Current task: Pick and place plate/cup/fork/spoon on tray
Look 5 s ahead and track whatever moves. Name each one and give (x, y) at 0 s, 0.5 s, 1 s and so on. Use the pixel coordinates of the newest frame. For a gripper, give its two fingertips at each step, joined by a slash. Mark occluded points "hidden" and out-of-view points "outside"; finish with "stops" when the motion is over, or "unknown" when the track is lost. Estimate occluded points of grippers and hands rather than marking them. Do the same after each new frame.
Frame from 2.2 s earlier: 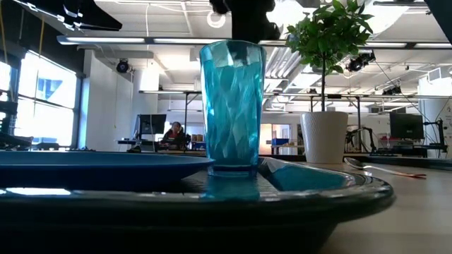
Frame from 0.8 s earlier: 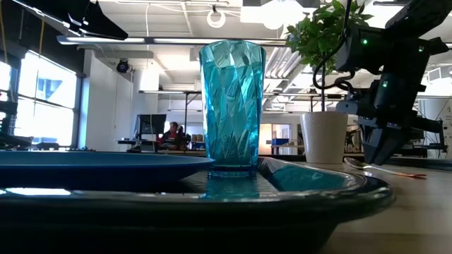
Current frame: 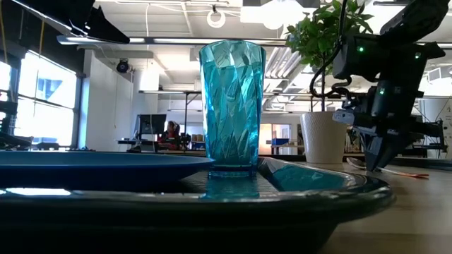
metal spoon with orange handle: (386, 169) (331, 115) (275, 60) (219, 38) (166, 34) (125, 30) (115, 25) (100, 38) (59, 51) (42, 57) (68, 60)
robot's left gripper: (128, 41)/(130, 41) (133, 35)/(134, 33) (173, 23)/(175, 19) (174, 3)/outside outside outside outside outside outside outside outside
robot's right gripper: (368, 174)/(373, 174) (319, 138)/(319, 138) (268, 50)/(268, 50) (214, 29)/(214, 29) (166, 33)/(166, 33) (112, 19)/(112, 19) (87, 3)/(87, 3) (108, 46)/(108, 46) (48, 22)/(48, 22) (34, 52)/(34, 52) (53, 51)/(53, 51)

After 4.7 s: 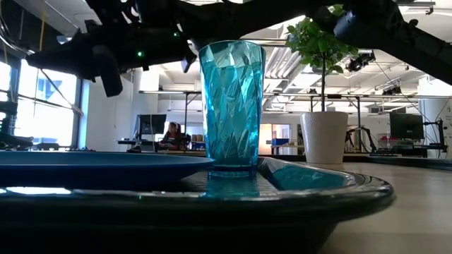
metal spoon with orange handle: (36, 64) (89, 58) (119, 51) (121, 48) (123, 48) (122, 59) (106, 73) (71, 86) (57, 74) (34, 96) (16, 114)
robot's left gripper: outside outside (119, 14)/(123, 10) (115, 22)/(118, 18) (116, 30)/(117, 28) (116, 34)/(116, 34) (108, 46)/(108, 46) (101, 59)/(101, 59) (78, 50)/(77, 50) (52, 82)/(52, 82) (31, 118)/(31, 117)
robot's right gripper: (31, 57)/(31, 57) (93, 61)/(93, 61) (131, 62)/(131, 62) (131, 54)/(131, 54) (128, 51)/(128, 51) (127, 53)/(129, 52) (132, 43)/(142, 47) (202, 47)/(209, 49) (281, 37)/(285, 44) (299, 20)/(300, 28) (299, 22)/(300, 30)

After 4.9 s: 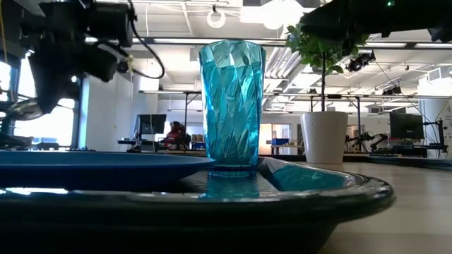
robot's left gripper: (44, 111)/(44, 111) outside (3, 146)/(0, 143) (76, 108)/(74, 104) (149, 87)/(149, 85) (170, 67)/(172, 66) (149, 38)/(152, 38) (135, 44)/(138, 45) stops
robot's right gripper: (299, 20)/(300, 28) (299, 27)/(301, 35) (299, 30)/(302, 38) (299, 24)/(300, 33) (289, 37)/(291, 47) (236, 76)/(243, 81) (192, 101)/(200, 103) (189, 141)/(198, 142) (197, 153)/(207, 154) (199, 161)/(210, 162) (210, 165)/(211, 165)

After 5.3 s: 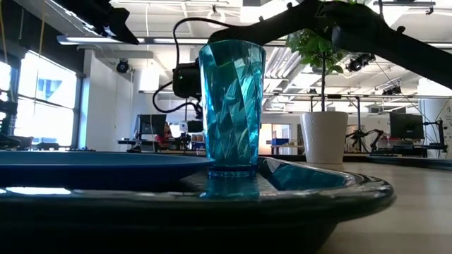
metal fork with orange handle: hidden hidden hidden hidden (229, 79) (220, 69) (208, 69) (155, 81) (96, 98) (47, 129) (47, 148)
dark green tray: (177, 201) (177, 201) (179, 201) (206, 206) (219, 210) stops
blue plate: (85, 169) (85, 169) (85, 169) (94, 171) (98, 174) stops
translucent turquoise cup: (232, 107) (232, 107) (236, 106) (262, 102) (278, 97) stops
robot's left gripper: (135, 43)/(139, 44) (136, 46)/(139, 46) (137, 44)/(138, 44) (153, 29)/(152, 27) (157, 29)/(157, 27) (188, 43)/(189, 41) (208, 35)/(210, 33) (204, 45)/(204, 45) (130, 81)/(130, 81) (92, 125)/(92, 125) (73, 153)/(73, 152)
robot's right gripper: (223, 167)/(224, 167) (212, 132)/(213, 132) (223, 93)/(223, 93) (251, 99)/(251, 99) (225, 88)/(225, 88) (219, 76)/(219, 76) (218, 77)/(218, 77) (217, 75)/(221, 75) (225, 50)/(232, 51) (228, 53)/(235, 55) (227, 60)/(234, 61)

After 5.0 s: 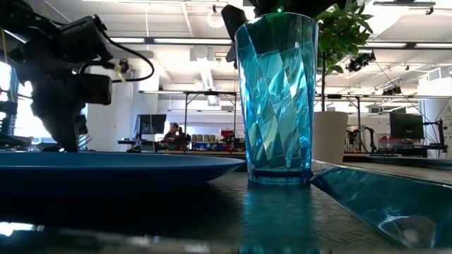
metal fork with orange handle: (47, 148) (47, 155) (47, 155) (47, 155) (47, 155) (45, 155) (39, 155) stops
dark green tray: (219, 210) (219, 210) (219, 210) (219, 210) (219, 210) (217, 210) (210, 211) stops
blue plate: (98, 174) (98, 174) (98, 174) (98, 174) (98, 174) (97, 174) (90, 174) stops
translucent turquoise cup: (278, 97) (278, 97) (278, 97) (278, 97) (278, 97) (276, 97) (267, 97) (263, 97) stops
robot's left gripper: (73, 153)/(73, 152) (75, 157)/(73, 153) (94, 146)/(92, 142) (115, 119)/(112, 115) (119, 118)/(117, 116) (119, 119)/(117, 116) (120, 119)/(118, 116) (121, 119)/(119, 117) (128, 107)/(127, 105) (139, 20)/(138, 15) (113, 1)/outside
robot's right gripper: (227, 60)/(234, 61) (263, 68)/(269, 69) (326, 97)/(331, 97) (331, 157)/(331, 158) (321, 157)/(321, 157) (319, 158)/(319, 158) (306, 165)/(306, 165) (294, 162)/(294, 162) (284, 142)/(284, 142) (282, 32)/(282, 32) (309, 14)/(309, 14)

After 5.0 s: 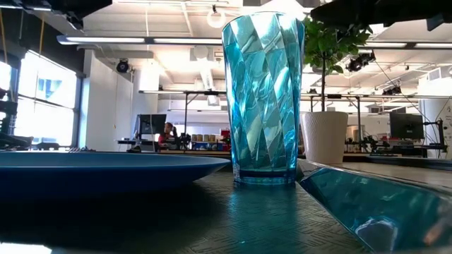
robot's left gripper: (113, 1)/outside (112, 16)/(110, 11) (120, 34)/(118, 29) (121, 35)/(119, 31) (121, 37)/(119, 34) (121, 44)/(118, 40) (118, 61)/(118, 61) (112, 43)/(112, 43) (114, 57)/(114, 57) stops
robot's right gripper: (309, 14)/(309, 14) (325, 23)/(325, 23) (340, 37)/(340, 37) (338, 49)/(338, 49) (340, 56)/(340, 56) (344, 62)/(344, 62) (344, 58)/(344, 58) (364, 56)/(364, 56) (337, 77)/(337, 77) (368, 94)/(368, 94) (411, 28)/(411, 28)

